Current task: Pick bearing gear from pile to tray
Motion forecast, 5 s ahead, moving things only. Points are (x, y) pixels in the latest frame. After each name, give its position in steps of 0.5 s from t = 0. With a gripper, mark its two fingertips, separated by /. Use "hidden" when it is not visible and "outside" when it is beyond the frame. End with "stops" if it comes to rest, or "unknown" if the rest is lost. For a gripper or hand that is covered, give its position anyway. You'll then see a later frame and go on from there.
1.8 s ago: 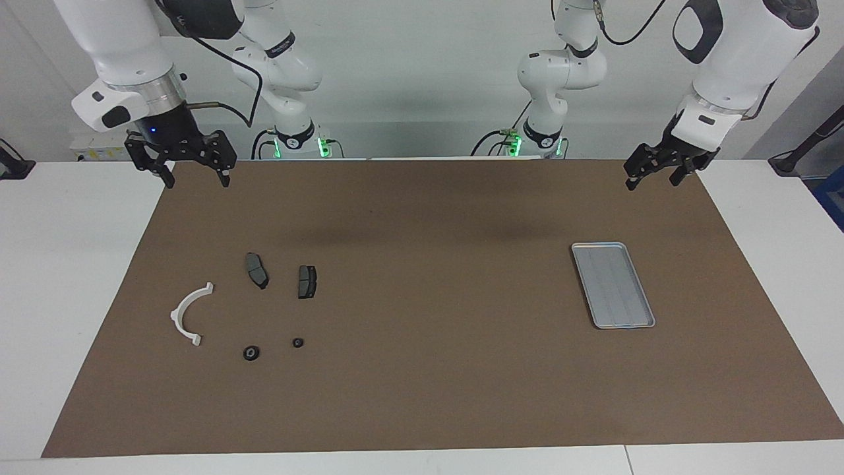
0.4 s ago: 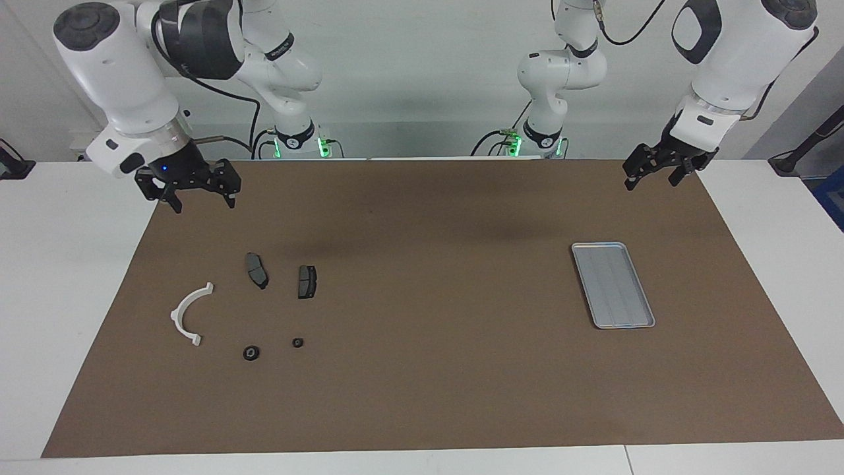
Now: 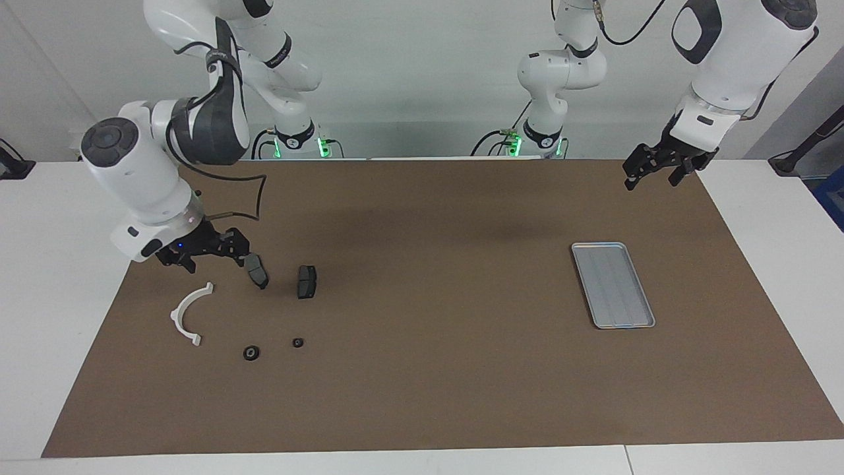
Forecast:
larger black bearing gear: (251, 352) (251, 352) (251, 352) (251, 352) (251, 352) (251, 352) (251, 352) (248, 354) (247, 355) (244, 344) (256, 319)
robot's right gripper: (195, 267)/(240, 262) (209, 307)/(250, 301) (211, 333)/(252, 327) (221, 346)/(262, 340) (224, 350)/(262, 346) (226, 350)/(260, 347) (229, 351)/(259, 347) (237, 352)/(256, 349) (239, 352)/(255, 350) (236, 341)/(251, 339) (262, 302)/(279, 301)

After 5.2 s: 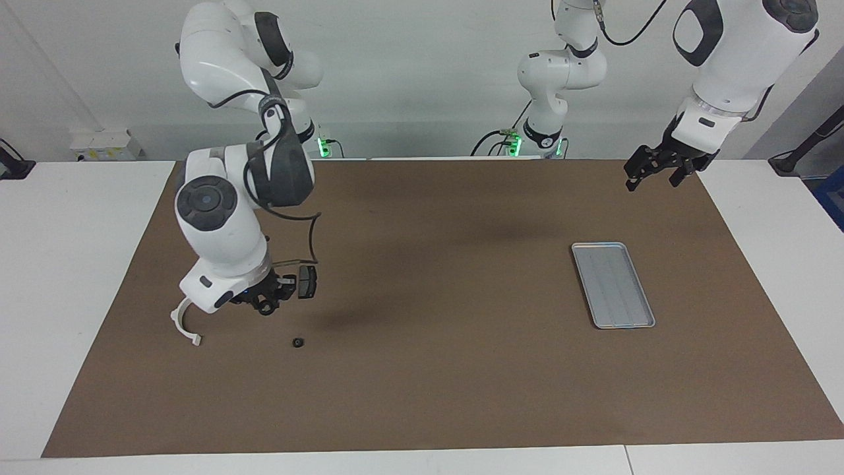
larger black bearing gear: (265, 307) (385, 259) (431, 252) (472, 257) (473, 267) (470, 272) stops
robot's left gripper: (633, 187)/(673, 182) (632, 187)/(672, 183) (631, 187)/(672, 183) (631, 187)/(671, 183) (631, 190)/(671, 185) (630, 190)/(670, 185) (630, 190)/(670, 186) (633, 195)/(672, 189) (565, 218)/(602, 210) (475, 268)/(508, 256) (461, 281)/(492, 268)
robot's right gripper: (293, 285)/(310, 285) (376, 255)/(391, 258) (439, 247)/(453, 252) (469, 253)/(481, 259) (467, 263)/(479, 269) (466, 269)/(477, 275) (463, 269)/(479, 277) (450, 268)/(481, 283) (387, 272)/(429, 281) (293, 307)/(337, 308) (262, 323)/(304, 323)

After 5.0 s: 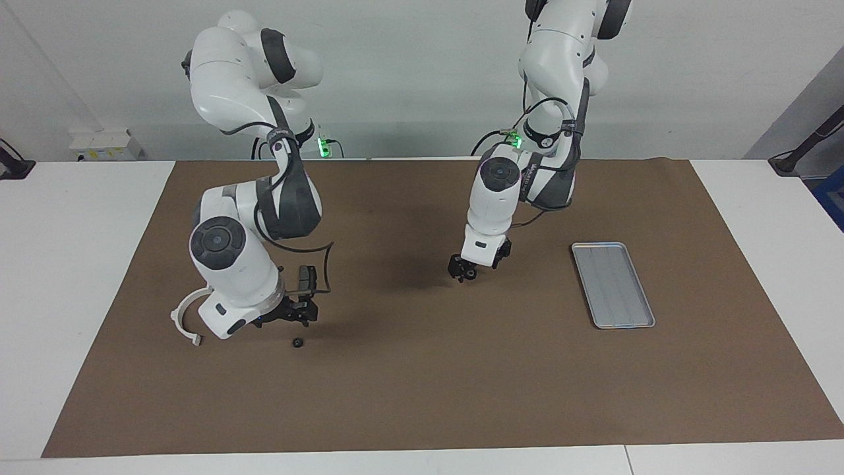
larger black bearing gear: (470, 273) (470, 273) (470, 273) (470, 273) (470, 273) (470, 273) (501, 268) (584, 254) (615, 258) (607, 258) (604, 258)
robot's left gripper: (461, 281)/(492, 268) (462, 282)/(490, 268) (462, 282)/(486, 270) (462, 281)/(483, 270) (462, 281)/(483, 271) (466, 279)/(476, 274) (504, 272)/(515, 266) (584, 260)/(596, 256) (611, 262)/(623, 261) (602, 260)/(615, 259) (602, 261)/(614, 260)
robot's right gripper: (262, 323)/(304, 322) (266, 335)/(306, 335) (272, 342)/(308, 341) (274, 342)/(310, 342) (277, 340)/(310, 340) (280, 338)/(308, 338) (282, 338)/(303, 338) stops

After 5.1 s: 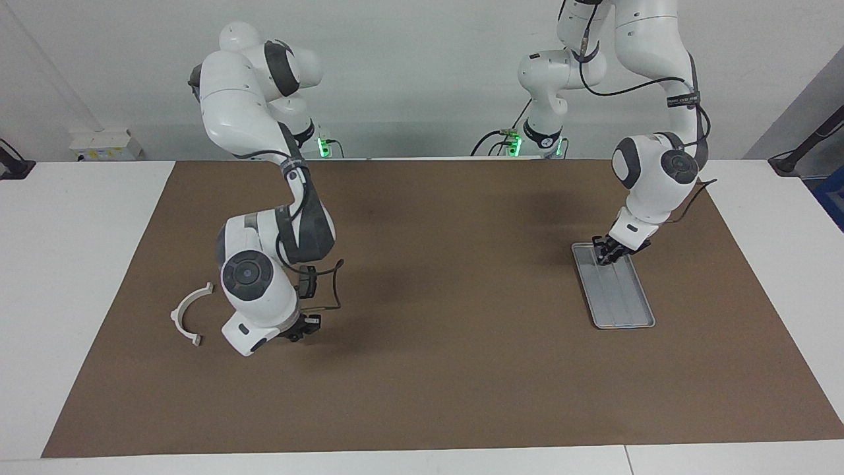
smaller black bearing gear: (294, 338) (344, 297) (410, 273) (445, 264) (461, 276) (474, 286) stops
robot's left gripper: (601, 261)/(613, 260) (599, 262)/(611, 261) (592, 261)/(625, 259) (601, 263)/(636, 261) (609, 260)/(644, 258) (609, 260)/(644, 258) (608, 260)/(643, 258) (590, 266)/(621, 261) (504, 276)/(527, 268) (470, 293)/(493, 283) (466, 292)/(484, 283)
robot's right gripper: (289, 334)/(300, 334) (337, 294)/(347, 295) (411, 263)/(421, 267) (462, 256)/(470, 261) (470, 276)/(478, 281) (470, 284)/(478, 289) (467, 284)/(480, 292) (430, 271)/(465, 289) (342, 256)/(388, 260) (236, 235)/(288, 229) (179, 203)/(234, 198)

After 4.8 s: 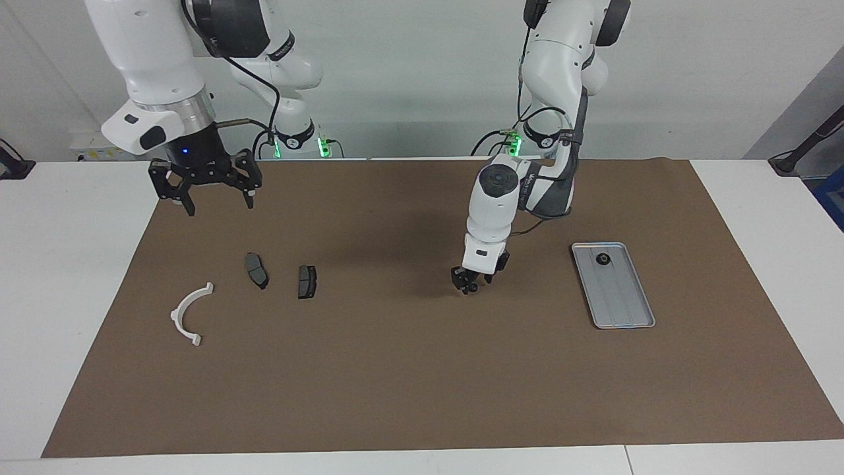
smaller black bearing gear: (472, 288) (472, 288) (472, 288) (472, 288) (489, 289) (574, 282) (615, 286) stops
robot's left gripper: (465, 293)/(487, 283) (465, 292)/(483, 283) (466, 293)/(481, 285) (470, 292)/(477, 288) (483, 292)/(490, 288) (575, 285)/(583, 282) (618, 286)/(627, 284) (615, 294)/(623, 292) (610, 294)/(621, 292) (634, 261)/(669, 251) (646, 207)/(684, 197)
robot's right gripper: (194, 211)/(248, 205) (170, 199)/(225, 194) (168, 202)/(222, 199) (171, 202)/(224, 201) (172, 201)/(225, 200) (172, 201)/(225, 200) (177, 204)/(229, 203) stops

